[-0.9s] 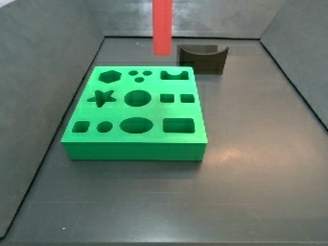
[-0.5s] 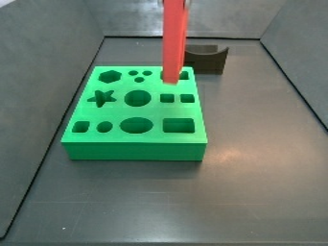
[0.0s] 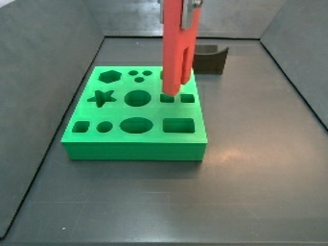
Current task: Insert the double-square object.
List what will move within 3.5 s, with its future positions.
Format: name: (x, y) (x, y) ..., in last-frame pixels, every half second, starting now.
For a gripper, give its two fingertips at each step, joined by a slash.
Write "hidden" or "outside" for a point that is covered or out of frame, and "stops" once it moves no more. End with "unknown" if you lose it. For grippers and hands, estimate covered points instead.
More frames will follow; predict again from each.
red double-square peg: (179, 41) (188, 37) (190, 40) (186, 51) (176, 58) (178, 68) (179, 77) (180, 83)
gripper: (188, 26)/(165, 20) (192, 25)/(174, 17) (186, 28)/(176, 19) (177, 43)/(176, 33) (163, 46)/(164, 35) (171, 61)/(171, 51) (170, 76)/(169, 65) (169, 77)/(169, 66)

